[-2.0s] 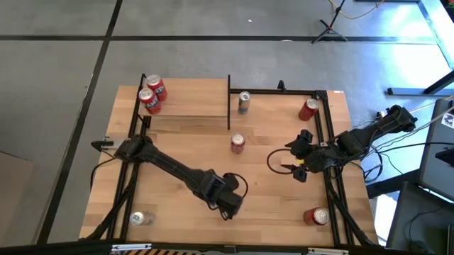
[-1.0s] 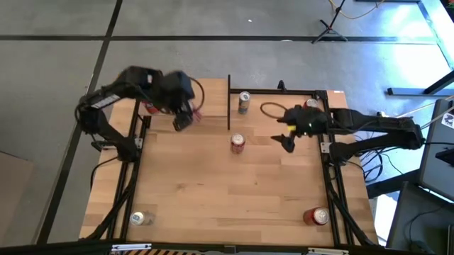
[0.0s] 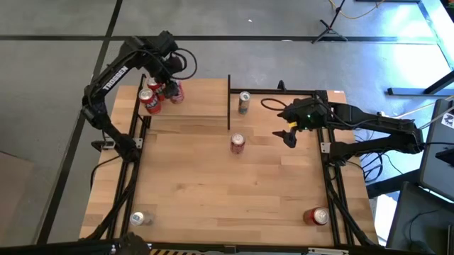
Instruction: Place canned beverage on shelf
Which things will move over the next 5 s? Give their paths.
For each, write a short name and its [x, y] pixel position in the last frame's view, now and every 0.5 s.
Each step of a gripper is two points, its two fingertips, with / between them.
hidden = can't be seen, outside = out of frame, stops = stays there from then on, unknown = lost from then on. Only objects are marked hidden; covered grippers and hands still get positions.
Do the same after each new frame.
robot's left gripper: [172, 84]/[177, 94] [172, 86]/[176, 95] [171, 83]/[176, 94] [171, 77]/[176, 89] [189, 68]/[196, 81] [221, 104]/[226, 117] [229, 144]/[238, 153] [231, 150]/[242, 156] [221, 146]/[232, 154] [213, 145]/[225, 153] [217, 157]/[228, 165]
robot's right gripper: [272, 132]/[278, 116] [270, 134]/[275, 118] [269, 136]/[273, 120] [269, 136]/[273, 120] [266, 136]/[270, 120] [264, 138]/[266, 121] [257, 138]/[260, 121] [248, 133]/[253, 118] [243, 136]/[247, 121] [242, 152]/[243, 137] [244, 140]/[247, 124]

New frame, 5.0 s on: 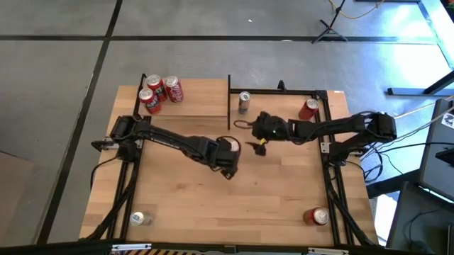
red Coca-Cola can: [233, 149] [234, 149] [232, 151] [231, 152] [230, 154] [227, 156] [225, 157] [226, 157] [227, 158] [228, 158] [228, 162]
robot's left gripper: [217, 157]/[228, 165] [227, 155]/[238, 163] [215, 150]/[226, 158] [216, 154]/[227, 162] [217, 153]/[227, 162] [204, 154]/[215, 164] [217, 148]/[231, 149] [217, 149]/[231, 149] [219, 149]/[233, 150] [222, 152]/[235, 153] [223, 154]/[233, 163]
robot's right gripper: [244, 140]/[247, 124] [239, 141]/[241, 125] [238, 160]/[237, 143] [238, 139]/[241, 123] [233, 147]/[236, 132] [236, 160]/[236, 143] [255, 137]/[259, 121] [260, 140]/[263, 124] stops

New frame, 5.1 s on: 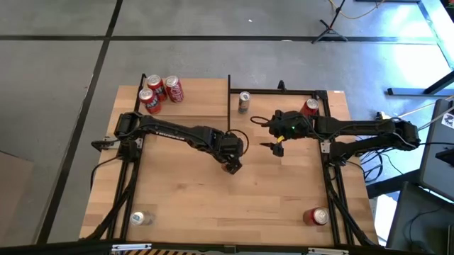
red Coca-Cola can: [228, 162] [225, 164] [224, 164] [224, 164] [224, 163] [217, 152] [199, 136] [177, 113] [169, 102] [171, 99] [168, 103]
robot's left gripper: [224, 154]/[232, 164] [230, 151]/[239, 161] [222, 149]/[236, 161] [220, 151]/[232, 162] [218, 154]/[230, 166] [219, 154]/[224, 164] [196, 129]/[200, 140] [168, 104]/[173, 115] [164, 93]/[169, 103] [167, 92]/[171, 102] [166, 96]/[169, 106]
robot's right gripper: [260, 143]/[262, 127] [259, 143]/[261, 127] [258, 144]/[260, 128] [258, 144]/[260, 128] [258, 144]/[260, 128] [256, 143]/[258, 127] [251, 131]/[255, 114] [252, 117]/[260, 104] stops

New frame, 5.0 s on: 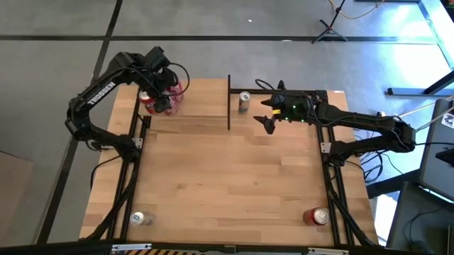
slim silver can with orange markings: [244, 103] [244, 103] [244, 103] [244, 103] [244, 103] [244, 103] [244, 103] [245, 101] [246, 93] [232, 83] [217, 86]
robot's left gripper: [166, 96]/[170, 106] [165, 93]/[169, 104] [165, 91]/[169, 103] [166, 81]/[172, 94] [189, 92]/[194, 106] [205, 104]/[208, 118] [205, 103]/[210, 115] [205, 104]/[210, 115] [189, 98]/[195, 110] [179, 97]/[184, 110] [177, 95]/[182, 108]
robot's right gripper: [253, 116]/[261, 103] [253, 116]/[261, 103] [253, 116]/[261, 103] [254, 116]/[261, 103] [254, 108]/[264, 96] [248, 107]/[256, 96] [241, 108]/[248, 97] [241, 105]/[246, 98] [246, 92]/[250, 86] [226, 84]/[229, 76] [205, 86]/[208, 79]

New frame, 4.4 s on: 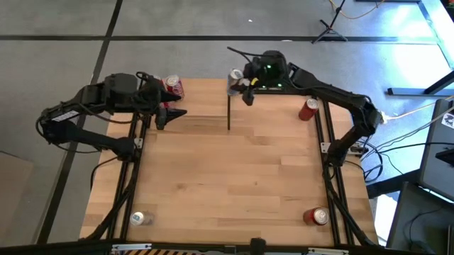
slim silver can with orange markings: [235, 83] [220, 86] [205, 88] [196, 89] stops
robot's right gripper: [231, 84]/[234, 76] [208, 85]/[210, 78] [195, 89]/[198, 82] [193, 91]/[195, 83] [192, 94]/[194, 85] [190, 94]/[195, 82] [191, 96]/[193, 83] [190, 95]/[193, 82] [192, 92]/[195, 78] [191, 89]/[195, 76] [206, 89]/[209, 76]

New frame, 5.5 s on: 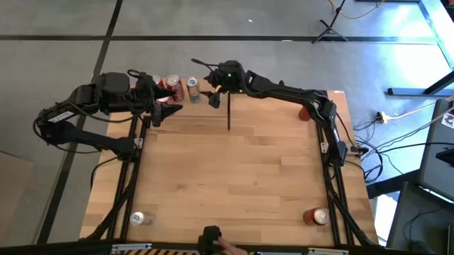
robot's left gripper: [177, 93]/[183, 106] [177, 93]/[183, 106] [192, 110]/[196, 125] [223, 132]/[224, 147] [184, 172]/[191, 185] [141, 205]/[156, 213] [132, 211]/[148, 218] [129, 214]/[145, 221] [133, 215]/[147, 223] [146, 215]/[154, 222] [180, 185]/[187, 191]
robot's right gripper: [200, 92]/[204, 79] [200, 91]/[205, 79] [233, 112]/[233, 98] [265, 141]/[265, 126] [279, 170]/[278, 155] stops

